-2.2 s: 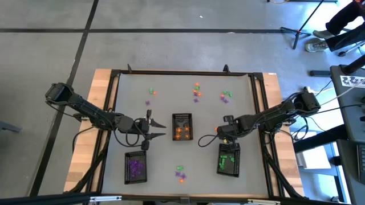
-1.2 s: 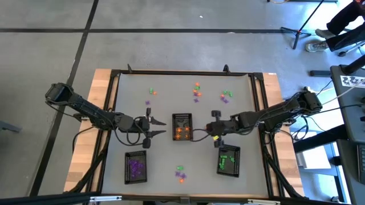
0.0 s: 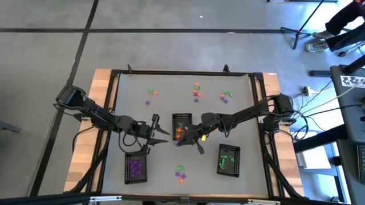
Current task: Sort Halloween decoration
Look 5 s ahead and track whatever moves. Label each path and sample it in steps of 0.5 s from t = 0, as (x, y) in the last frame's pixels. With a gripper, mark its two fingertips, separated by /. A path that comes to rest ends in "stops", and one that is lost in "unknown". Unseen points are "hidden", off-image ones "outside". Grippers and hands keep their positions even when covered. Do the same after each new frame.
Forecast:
purple toy spider: (176, 143) (175, 143) (175, 143) (174, 144) (173, 144) hidden hidden hidden (137, 166) stops
robot's left gripper: (170, 135)/(168, 141) (176, 140)/(174, 146) (176, 143)/(174, 148) (175, 146)/(175, 146) (169, 145)/(169, 145) (143, 159)/(143, 159) (135, 158)/(135, 158) (138, 160)/(137, 163) (140, 150)/(140, 156) (160, 132)/(159, 139) (163, 119)/(163, 126)
robot's right gripper: (176, 146)/(176, 146) (176, 146)/(176, 146) (175, 145)/(175, 145) (175, 145)/(175, 145) (182, 141)/(180, 133) (187, 131)/(186, 124) (186, 129)/(186, 122) (186, 128)/(186, 121) (188, 129)/(188, 122) (206, 125)/(207, 119) (227, 123)/(230, 118)

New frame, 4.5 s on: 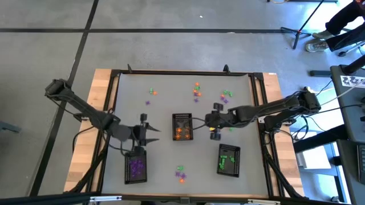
green toy skull: (231, 129) (231, 129) hidden hidden hidden hidden hidden hidden hidden (224, 161) (221, 162)
robot's left gripper: (160, 132)/(159, 139) (163, 119)/(163, 126) (166, 117)/(166, 124) stops
robot's right gripper: (206, 125)/(207, 119) (227, 123)/(230, 118) (232, 126)/(236, 122) (233, 127)/(237, 123) (235, 126)/(240, 122) (232, 127)/(236, 123) (233, 130)/(236, 127) (232, 130)/(233, 129) (225, 155)/(225, 154) (226, 161)/(228, 154) (228, 133)/(231, 128)

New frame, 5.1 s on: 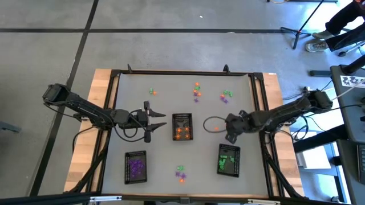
orange toy pumpkin: hidden hidden (225, 126) (207, 124) (189, 123) (186, 131) stops
orange toy pumpkin: (216, 129) (216, 129) (216, 129) (216, 129) (216, 129) (216, 129) hidden (216, 128) (213, 126) (209, 124) (195, 122)
robot's right gripper: (228, 130)/(231, 125) (227, 129)/(230, 125) (224, 126)/(225, 126) (206, 121)/(206, 121) (190, 123)/(190, 123) (188, 124)/(189, 119) (212, 132)/(214, 126) (217, 129)/(219, 125) (215, 128)/(216, 126) (213, 125)/(213, 125) (192, 124)/(192, 124)

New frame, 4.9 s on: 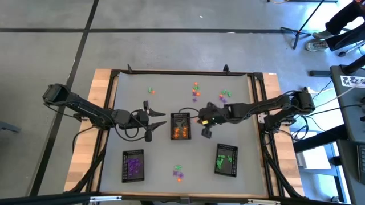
orange toy pumpkin: (199, 121) (180, 126) (176, 132) stops
purple toy spider: (225, 101) (225, 101) hidden hidden hidden (224, 101) (223, 101) (223, 100) (216, 105) (198, 110) (182, 116)
robot's right gripper: (197, 122)/(197, 122) (184, 125)/(184, 124) (192, 113)/(194, 108) (209, 98)/(211, 95) (225, 96)/(228, 94) (226, 101)/(229, 99) (225, 102)/(227, 101) (225, 101)/(225, 101) (217, 106)/(217, 106) (203, 110)/(203, 110) (180, 116)/(180, 116)

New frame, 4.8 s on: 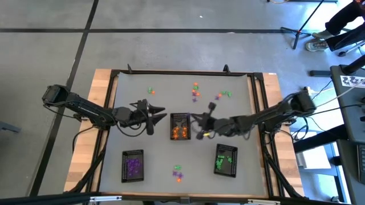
purple toy spider: (189, 114) (171, 118) (168, 119) (169, 115) (168, 114) (166, 114) (166, 117) (160, 122) hidden hidden (137, 163)
robot's left gripper: (165, 109)/(167, 114) (166, 111)/(167, 116) (166, 111)/(167, 116) (166, 111)/(167, 116) (166, 110)/(167, 115) (166, 111)/(167, 113) (166, 111)/(166, 111) (160, 124)/(160, 124) (144, 143)/(144, 143) (132, 160)/(132, 161) (139, 137)/(140, 141)
robot's right gripper: (190, 114)/(190, 114) (171, 118)/(171, 118) (172, 117)/(172, 117) (172, 114)/(172, 114) (169, 113)/(169, 113) (169, 113)/(169, 113) (172, 112)/(173, 109) (193, 120)/(196, 114) (208, 119)/(211, 115) stops

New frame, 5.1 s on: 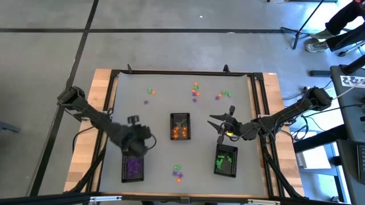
purple toy spider: (146, 102) hidden hidden hidden hidden hidden hidden hidden (137, 159) hidden hidden
robot's left gripper: (144, 131)/(144, 135) (156, 110)/(157, 113) (146, 97)/(148, 99) (145, 103)/(147, 105) (145, 102)/(147, 104) (149, 103)/(149, 103) (142, 127)/(142, 127) (127, 160)/(127, 160) (126, 156)/(128, 160) (130, 149)/(133, 154) (140, 139)/(141, 144)

